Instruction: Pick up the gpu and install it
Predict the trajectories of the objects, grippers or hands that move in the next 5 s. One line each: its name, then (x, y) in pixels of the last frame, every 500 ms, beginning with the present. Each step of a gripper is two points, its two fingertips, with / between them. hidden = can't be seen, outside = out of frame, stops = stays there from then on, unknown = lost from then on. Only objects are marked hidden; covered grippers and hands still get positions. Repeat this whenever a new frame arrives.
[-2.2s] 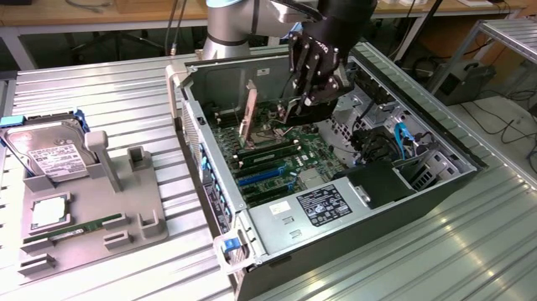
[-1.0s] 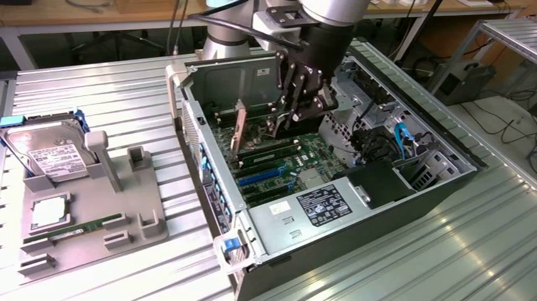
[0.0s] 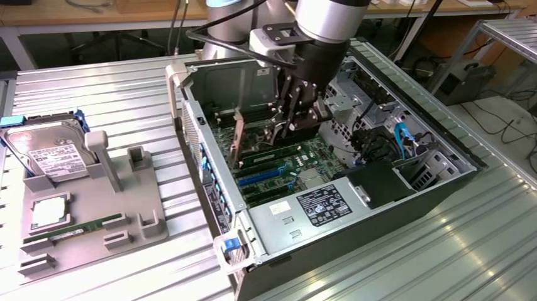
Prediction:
graphics card with metal bracket: (274, 136) (271, 142) (269, 146) (267, 150) (266, 154) (264, 157) (263, 160) (263, 162) (263, 162) stops
gripper: (283, 129)/(287, 136) (279, 133)/(283, 140) (276, 137)/(281, 144) (273, 142)/(277, 149) (272, 146)/(276, 153) (270, 150)/(274, 157) (269, 155)/(273, 162) (268, 156)/(272, 163) (268, 157)/(272, 164) stops

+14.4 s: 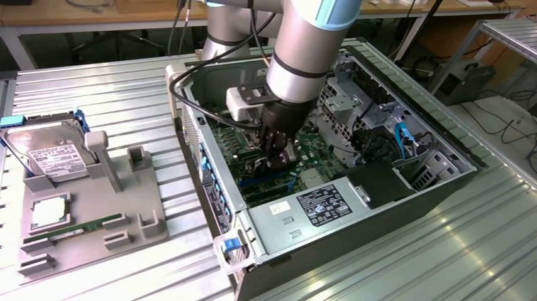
gripper: (262, 164)/(265, 171) (261, 165)/(265, 172) (261, 164)/(264, 171) (261, 163)/(264, 170) (261, 163)/(264, 170) (261, 164)/(264, 171) (260, 165)/(264, 172) (260, 165)/(264, 172) (260, 161)/(265, 171) (262, 154)/(267, 164) (263, 151)/(268, 161)

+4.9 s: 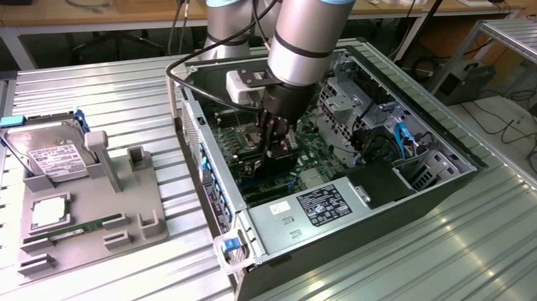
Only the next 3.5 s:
gripper: (263, 152)/(268, 162) (264, 155)/(265, 157) (261, 158)/(261, 158) (260, 159)/(260, 159) (260, 160)/(260, 160) (259, 161)/(259, 161) (259, 159)/(259, 159) (261, 150)/(261, 150)

